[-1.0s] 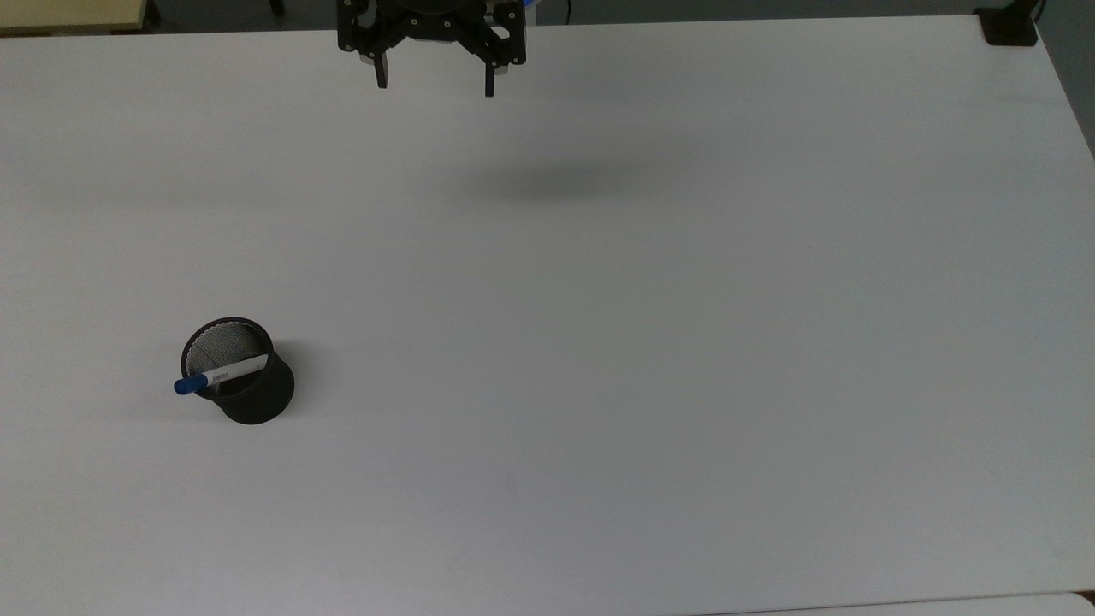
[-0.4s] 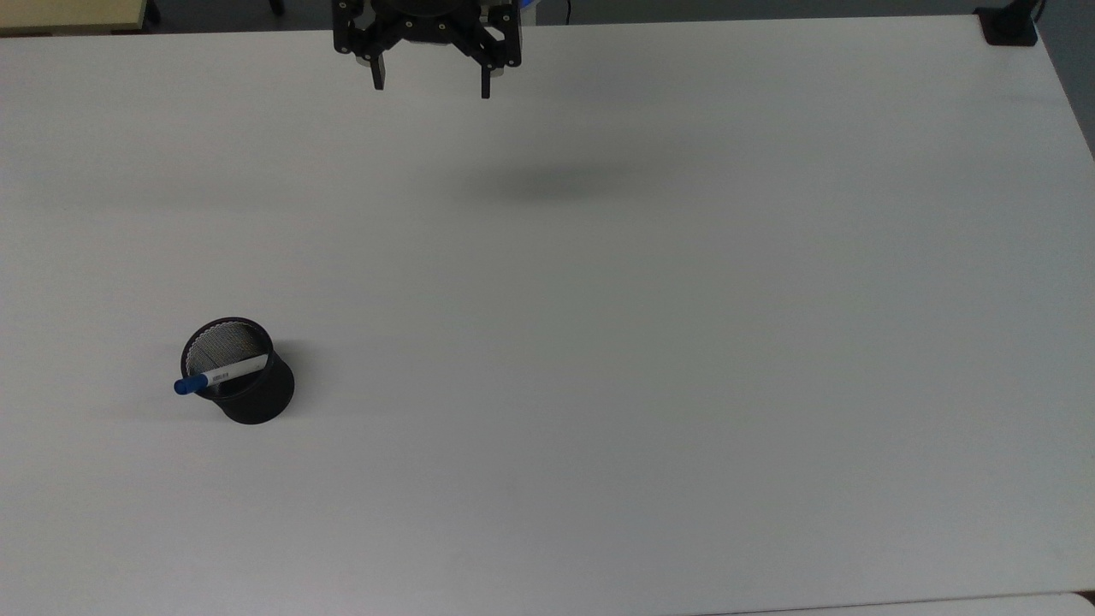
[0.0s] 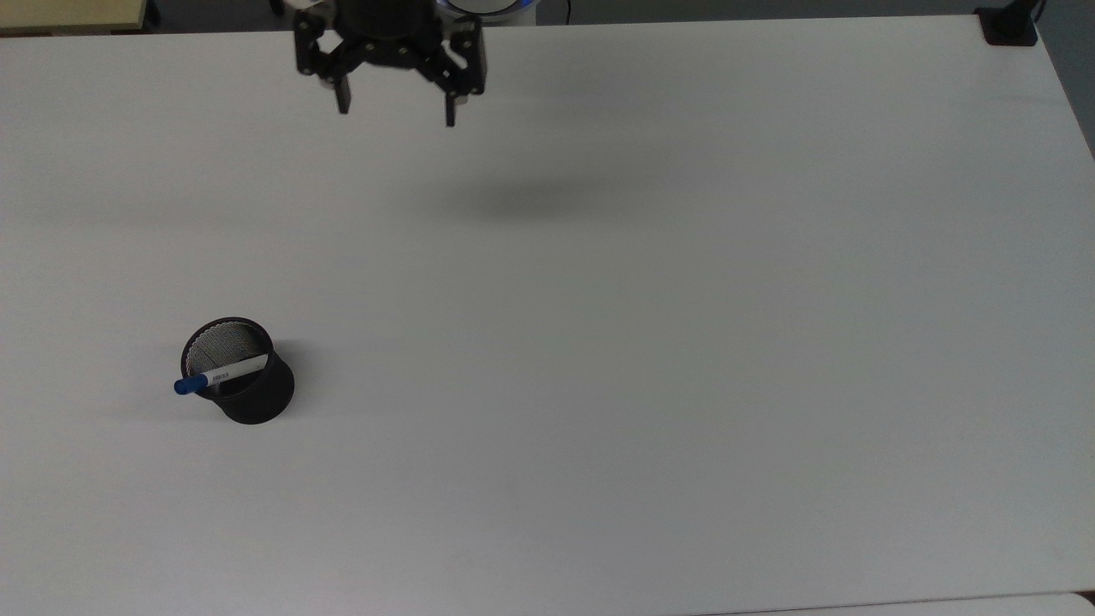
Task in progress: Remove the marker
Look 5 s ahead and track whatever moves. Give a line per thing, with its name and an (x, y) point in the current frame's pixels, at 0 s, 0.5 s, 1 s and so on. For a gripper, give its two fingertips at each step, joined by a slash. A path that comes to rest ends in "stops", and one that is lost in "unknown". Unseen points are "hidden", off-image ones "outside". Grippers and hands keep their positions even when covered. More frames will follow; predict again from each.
white marker with blue cap: (226, 373) (226, 373) (226, 373) (226, 373) (226, 373) (221, 372) (179, 366) (218, 323) (336, 311) (401, 331) (408, 349)
gripper: (353, 105)/(450, 115) (243, 193)/(336, 213) (161, 294)/(242, 324) (160, 362)/(223, 388) (172, 383)/(200, 394) (177, 392)/(192, 398) (135, 383)/(151, 390) (144, 332)/(162, 338) (321, 333)/(339, 335) (396, 363)/(414, 363) (387, 361)/(455, 361)

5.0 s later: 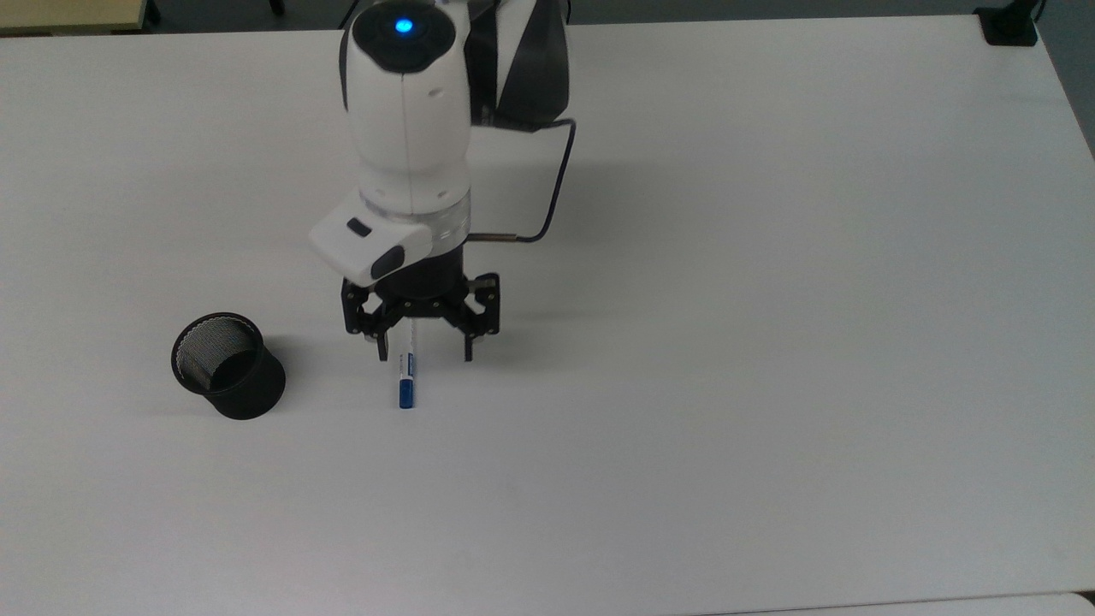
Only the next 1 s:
gripper: (389, 358)/(462, 358) (401, 215)/(493, 215) (402, 83)/(499, 87)

